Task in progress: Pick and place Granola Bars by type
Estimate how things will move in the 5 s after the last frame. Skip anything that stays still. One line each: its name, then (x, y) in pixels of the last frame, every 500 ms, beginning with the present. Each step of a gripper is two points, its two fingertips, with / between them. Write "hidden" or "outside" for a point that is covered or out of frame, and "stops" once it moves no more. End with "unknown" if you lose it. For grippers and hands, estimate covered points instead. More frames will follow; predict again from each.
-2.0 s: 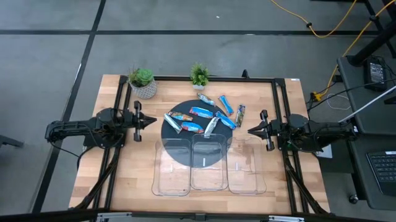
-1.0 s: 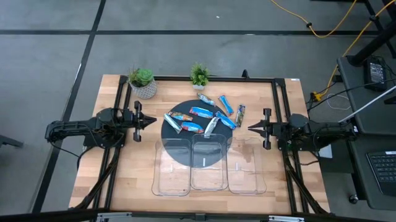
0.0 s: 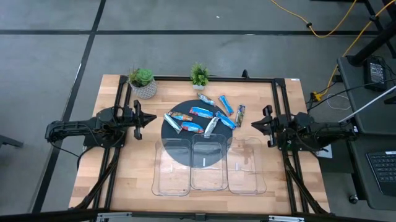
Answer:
robot's right gripper: (252, 125)/(252, 123) (254, 117)/(254, 114) (263, 100)/(267, 92) (256, 100)/(264, 94) (241, 106)/(251, 102) (238, 113)/(248, 108) (237, 117)/(247, 114) (236, 116)/(242, 114) (238, 117)/(239, 117) (239, 114)/(240, 114) (243, 112)/(244, 112)

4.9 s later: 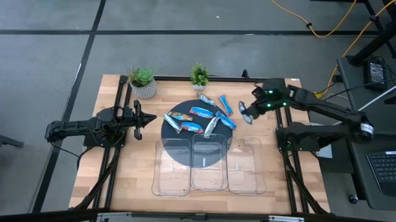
dark blue granola bar: (245, 113) (252, 117) (259, 119) (249, 144) (243, 160) (244, 162) (244, 165) (242, 165) stops
robot's right gripper: (242, 112)/(243, 112) (249, 117)/(249, 117) (255, 121)/(255, 120) (249, 147)/(249, 146) (243, 162)/(243, 162) (242, 160)/(243, 160) (242, 163)/(243, 162) (239, 166)/(241, 164) (240, 168)/(244, 163) (235, 161)/(240, 156) (224, 140)/(228, 134)

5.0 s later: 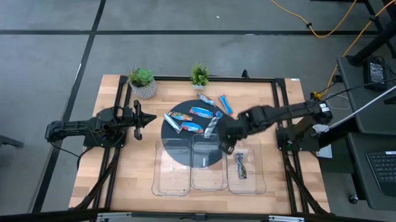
light blue granola bar: (226, 105) (226, 105) (226, 105) (226, 105) (226, 105) (226, 105) (226, 105) (227, 105) (229, 100) (233, 90) (232, 93)
robot's right gripper: (224, 140)/(228, 134) (223, 117)/(226, 111) (229, 97)/(234, 92) (224, 102)/(232, 96) (222, 106)/(231, 100) (222, 109)/(230, 103) (225, 106)/(226, 105) (227, 106)/(228, 106) (230, 100)/(230, 100) (234, 93)/(234, 93) (236, 91)/(237, 90)

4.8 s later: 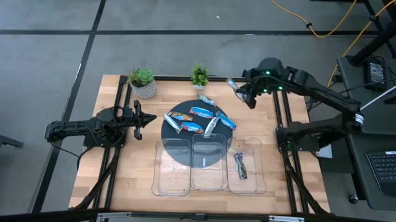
light blue granola bar: (236, 89) (228, 96) (216, 110) (203, 131) (207, 146) (210, 153) (210, 155) (208, 156) (205, 157) stops
robot's right gripper: (236, 91)/(236, 91) (230, 97)/(230, 96) (213, 109)/(213, 108) (206, 133)/(206, 132) (206, 146)/(206, 145) (207, 153)/(208, 153) (208, 155)/(208, 155) (209, 155)/(210, 153) (211, 152)/(214, 146) (214, 130)/(216, 125) (216, 115)/(218, 109)

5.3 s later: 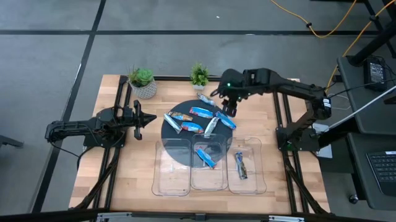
bright blue granola bar: (226, 120) (226, 120) (226, 120) (226, 120) (226, 121) (226, 120) (225, 119) (223, 112) (230, 102) (243, 103) (241, 116)
robot's right gripper: (222, 104)/(225, 96) (227, 111)/(231, 101) (228, 121)/(232, 112) (226, 124)/(231, 115) (226, 126)/(231, 118) (226, 127)/(230, 119) (228, 123)/(229, 121) (228, 115)/(228, 114) (233, 107)/(234, 106) (244, 111)/(244, 111) (243, 125)/(243, 125)

